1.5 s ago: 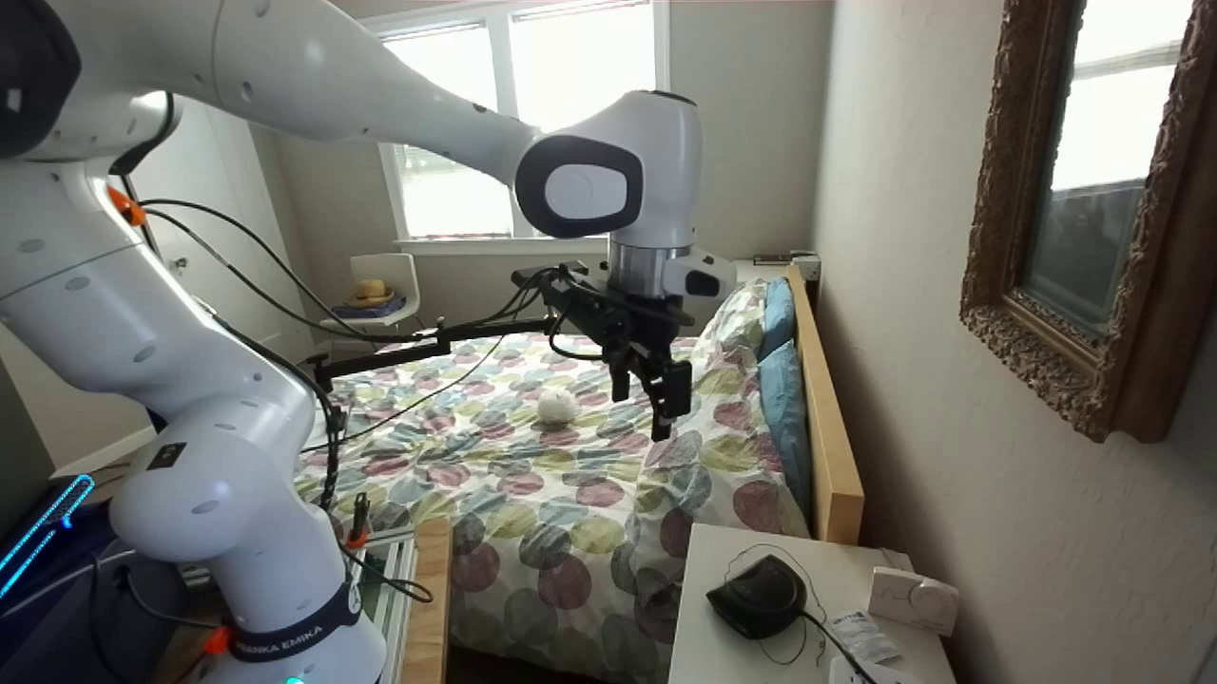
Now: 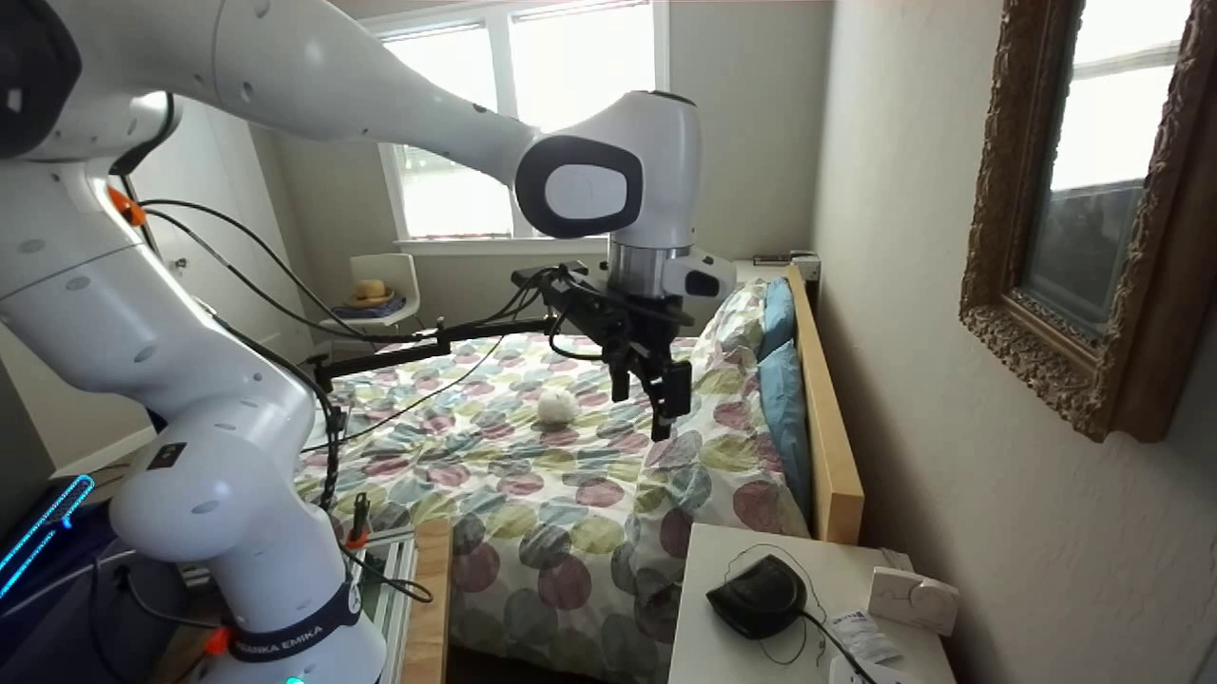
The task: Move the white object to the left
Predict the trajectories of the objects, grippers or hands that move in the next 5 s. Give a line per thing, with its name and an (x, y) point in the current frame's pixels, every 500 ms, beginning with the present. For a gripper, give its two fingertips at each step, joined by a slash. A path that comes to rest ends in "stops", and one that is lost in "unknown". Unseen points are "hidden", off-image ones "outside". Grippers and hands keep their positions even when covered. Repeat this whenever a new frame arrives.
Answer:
gripper: (661, 439)/(624, 404) (661, 439)/(624, 404) (661, 439)/(624, 404) (661, 439)/(624, 404) (661, 439)/(624, 404) (661, 439)/(624, 404) (661, 439)/(624, 404) (661, 439)/(624, 404) (663, 438)/(625, 403) (713, 435)/(677, 406) (750, 481)/(722, 443)

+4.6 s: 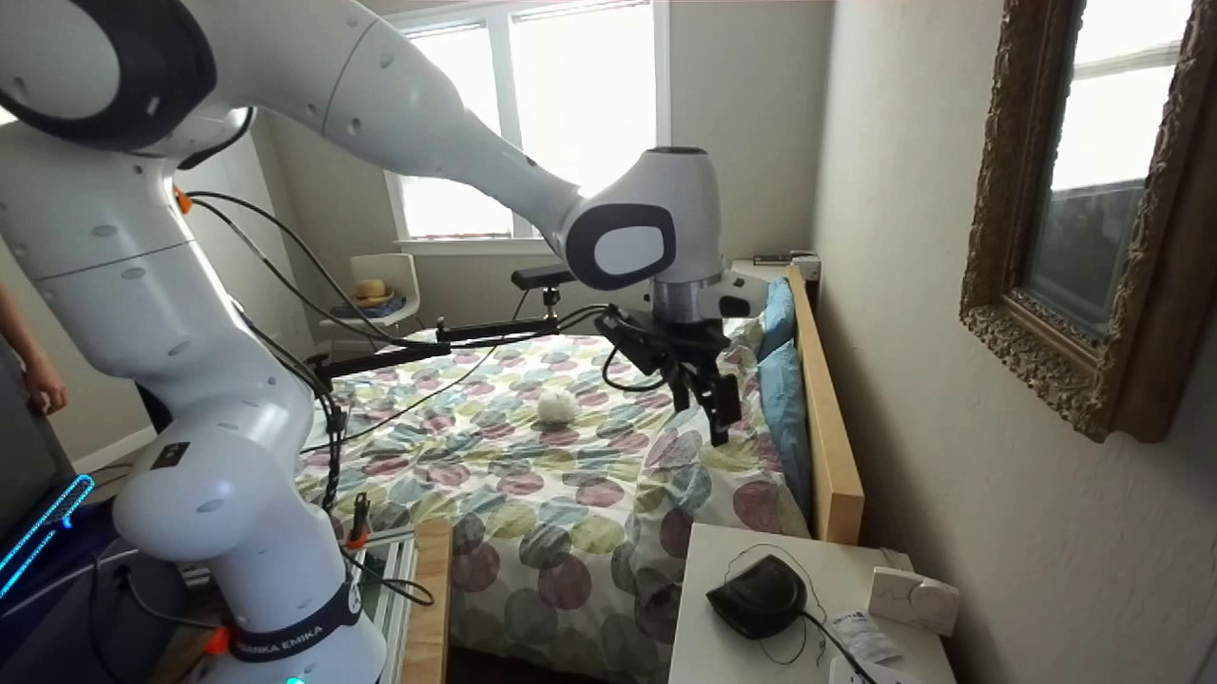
gripper: (720, 443)/(685, 412) (757, 492)/(731, 452) (765, 538)/(737, 495) (753, 548)/(720, 504) (750, 560)/(717, 515) (767, 599)/(734, 552) (784, 606)/(750, 561) (777, 612)/(741, 566) (774, 621)/(733, 574) (780, 616)/(739, 570) (786, 614)/(745, 567)

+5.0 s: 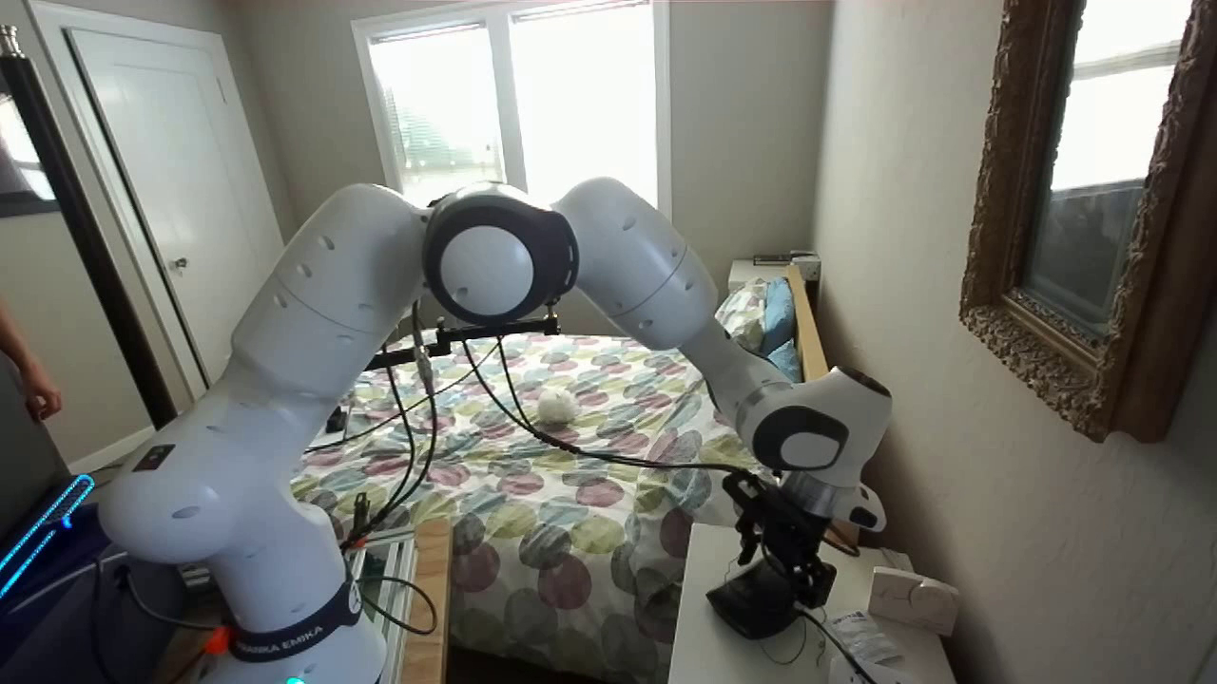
white rectangular alarm clock: (913, 600) (913, 600) (913, 600) (913, 600) (913, 600) (913, 600) (913, 600) (913, 600) (911, 599) (905, 595) (890, 583)
gripper: (786, 614)/(745, 567) (791, 609)/(760, 560) (803, 610)/(789, 559) (825, 624)/(828, 574) (820, 628)/(828, 580) (845, 604)/(848, 554) (866, 583)/(865, 534) (885, 602)/(882, 552) (890, 598)/(887, 562) (886, 586)/(884, 566) (865, 574)/(866, 556)

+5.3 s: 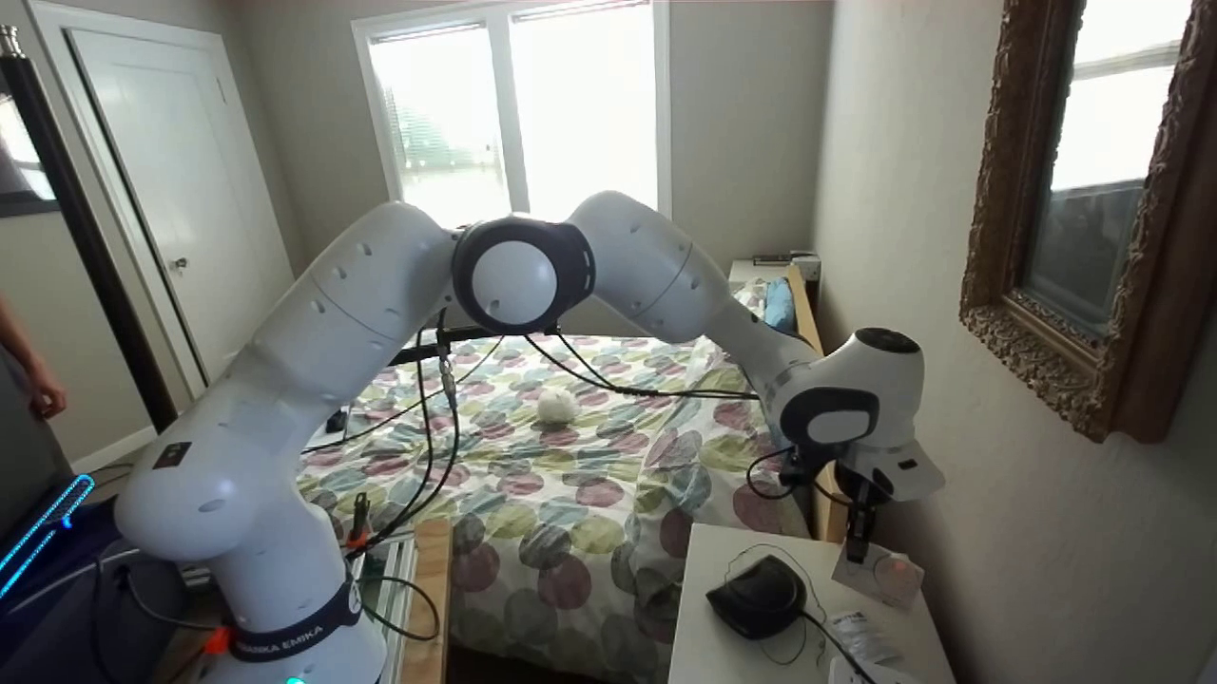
white rectangular alarm clock: (879, 574) (870, 560) (873, 564) (860, 546) stops
gripper: (856, 561)/(859, 544) (847, 543)/(851, 527) (852, 547)/(859, 532) (861, 537)/(876, 525) (868, 528)/(884, 516) (852, 521)/(872, 493) (845, 530)/(857, 488) (845, 543)/(852, 499) (842, 546)/(851, 503) (860, 537)/(872, 495) (874, 544)/(889, 503)

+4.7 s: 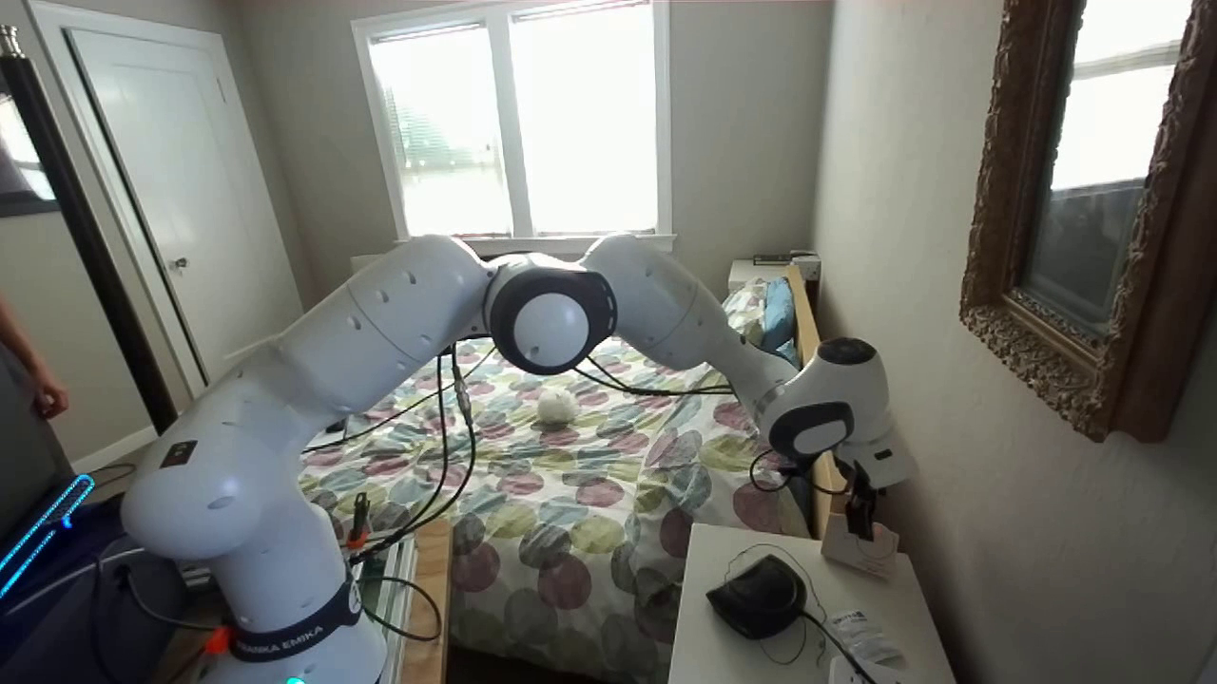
gripper: (866, 537)/(879, 496) (880, 552)/(897, 511) (880, 556)/(894, 523) (886, 553)/(894, 536) (893, 559)/(901, 546) (888, 569)/(898, 559) (867, 576)/(883, 565) (853, 578)/(888, 554) (856, 570)/(892, 543) (844, 561)/(876, 534) (844, 554)/(858, 541)

